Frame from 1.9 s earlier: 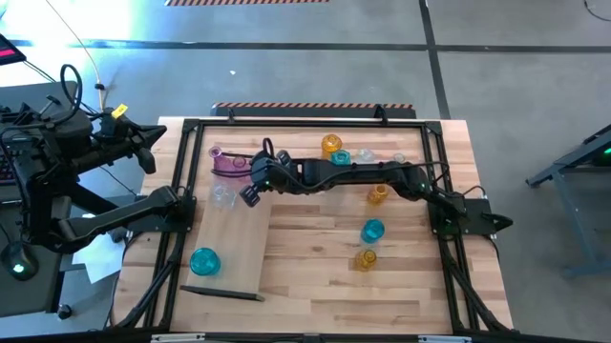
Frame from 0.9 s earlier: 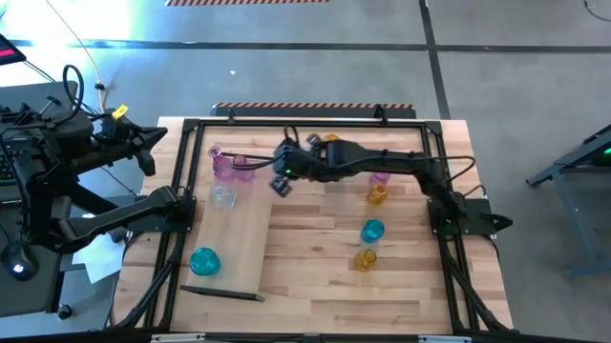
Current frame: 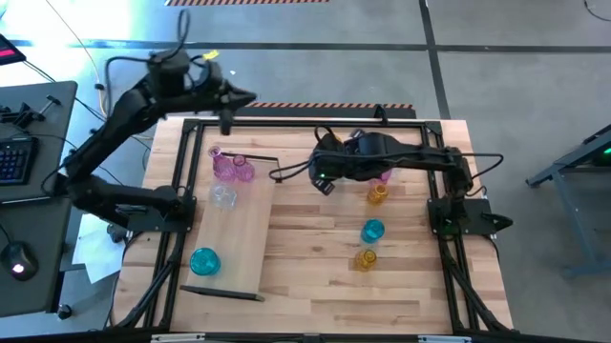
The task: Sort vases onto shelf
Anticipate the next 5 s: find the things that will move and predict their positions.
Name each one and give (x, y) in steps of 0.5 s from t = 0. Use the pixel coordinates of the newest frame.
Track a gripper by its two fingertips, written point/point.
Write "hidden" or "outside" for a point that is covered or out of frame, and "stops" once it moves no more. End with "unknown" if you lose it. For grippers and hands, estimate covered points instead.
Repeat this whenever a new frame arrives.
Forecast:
robot's left gripper: (257, 98)/(257, 98) (303, 93)/(303, 93) (318, 102)/(318, 102) (334, 115)/(334, 115) (343, 140)/(343, 140) (341, 167)/(341, 167) (350, 205)/(350, 205) (377, 205)/(377, 205) (391, 210)/(391, 210) (390, 209)/(390, 209) (387, 211)/(384, 223)
robot's right gripper: (332, 157)/(332, 157) (335, 174)/(335, 174) (330, 194)/(330, 194) (338, 197)/(338, 197) (350, 195)/(350, 195) (377, 143)/(377, 143) (386, 132)/(386, 132) (404, 121)/(404, 121) (414, 122)/(414, 122) (413, 124)/(413, 124) (408, 127)/(408, 127)

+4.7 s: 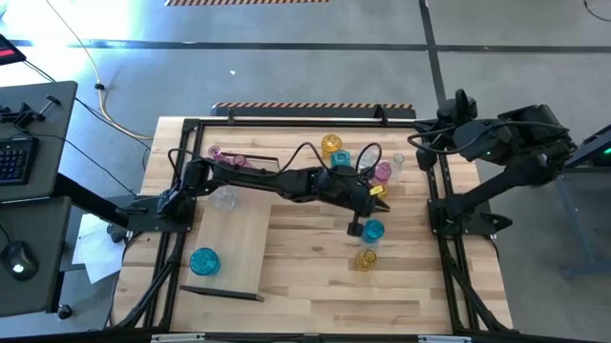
round teal glass vase: (372, 232) (372, 232) (372, 232) (372, 232) (372, 232) (372, 232) (373, 232) (373, 232) (373, 232) (370, 228) (364, 219)
robot's left gripper: (389, 210)/(389, 212) (387, 209)/(384, 227) (381, 219)/(378, 235) (380, 222)/(376, 239) (378, 217)/(375, 233) (380, 219)/(377, 235) (379, 223)/(376, 238) (379, 226)/(377, 236) (378, 227)/(377, 235) (376, 222)/(376, 229) (368, 212)/(367, 219)
robot's right gripper: (412, 125)/(412, 125) (403, 131)/(403, 131) (401, 133)/(401, 133) stops

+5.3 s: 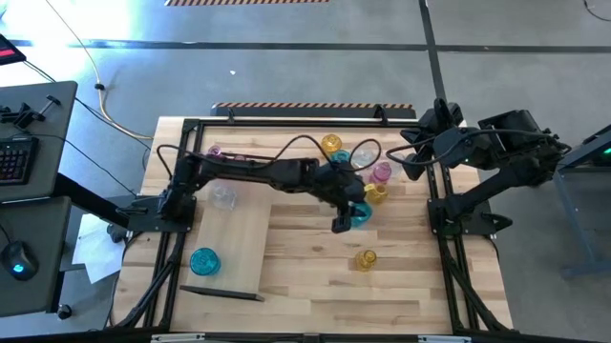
round teal glass vase: (359, 214) (347, 218) (346, 221) (304, 210) (257, 232) (236, 255) (228, 267) (233, 269) (237, 272) (237, 269) (237, 267)
robot's left gripper: (365, 206)/(365, 214) (354, 211)/(354, 219) (351, 211)/(350, 220) (309, 196)/(310, 204) (257, 219)/(256, 228) (239, 247)/(237, 257) (235, 262)/(233, 272) (238, 264)/(237, 274) (238, 264)/(235, 279) (235, 258)/(233, 273) (231, 249)/(228, 264)
robot's right gripper: (401, 133)/(401, 133) (401, 133)/(401, 133) (401, 134)/(401, 134) (401, 134)/(401, 134) (392, 138)/(392, 138) (368, 153)/(368, 153) (365, 156)/(365, 156) stops

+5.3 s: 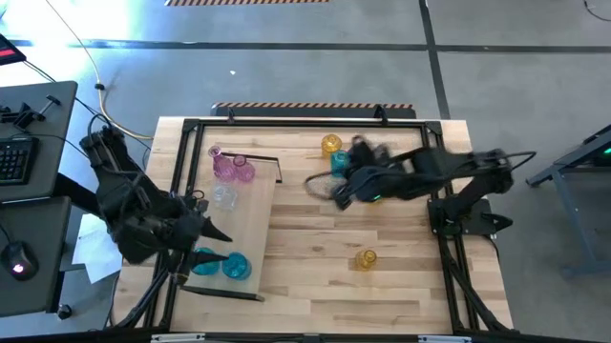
robot's left gripper: (232, 242)/(229, 258) (221, 217)/(217, 233) (222, 208)/(219, 224) (220, 198)/(219, 215) stops
robot's right gripper: (338, 171)/(338, 171) (270, 227)/(270, 227) (268, 261)/(268, 261) (253, 275)/(253, 275) (247, 264)/(247, 264) (247, 271)/(247, 271) (244, 269)/(244, 269) (240, 269)/(240, 269) (239, 269)/(239, 269) (241, 267)/(241, 267) (236, 269)/(236, 269)

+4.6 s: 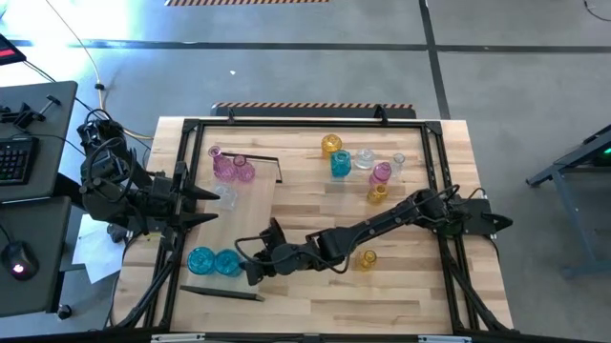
robot's left gripper: (220, 199)/(218, 215) (220, 199)/(219, 215) (220, 199)/(219, 215) (220, 199)/(219, 215) (220, 200)/(218, 216) (229, 184)/(229, 199) (245, 153)/(248, 167) (264, 109)/(268, 120) (241, 81)/(249, 90) (225, 82)/(234, 88) (209, 84)/(217, 91)
robot's right gripper: (240, 266)/(240, 266) (235, 268)/(235, 268) (232, 269)/(232, 269) (233, 271)/(233, 271) (251, 254)/(251, 254) (288, 227)/(288, 227) (314, 187)/(314, 187) (335, 158)/(335, 158) (345, 140)/(345, 140) (332, 128)/(332, 128) (349, 154)/(350, 154)

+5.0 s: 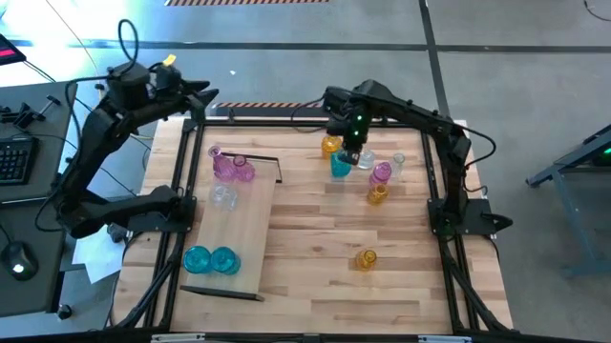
square teal glass vase: (341, 164) (341, 164) (341, 164) (342, 165) (344, 166) (345, 167) (342, 169) (333, 190) (303, 206) (267, 228) (255, 218)
robot's left gripper: (209, 84)/(217, 91) (206, 88)/(214, 95) (206, 88)/(214, 95) (206, 88)/(214, 94) (206, 88)/(214, 94) (206, 89)/(214, 95) (206, 89)/(214, 95) (206, 89)/(214, 95) (200, 101)/(207, 108) (182, 119)/(189, 127) (191, 144)/(192, 154)
robot's right gripper: (349, 154)/(350, 154) (334, 157)/(335, 152) (333, 164)/(338, 151) (332, 171)/(339, 158) (335, 173)/(341, 160) (342, 177)/(346, 168) (342, 173)/(343, 171) (334, 192)/(335, 191) (304, 203)/(305, 201) (276, 228)/(277, 227) (265, 222)/(266, 220)

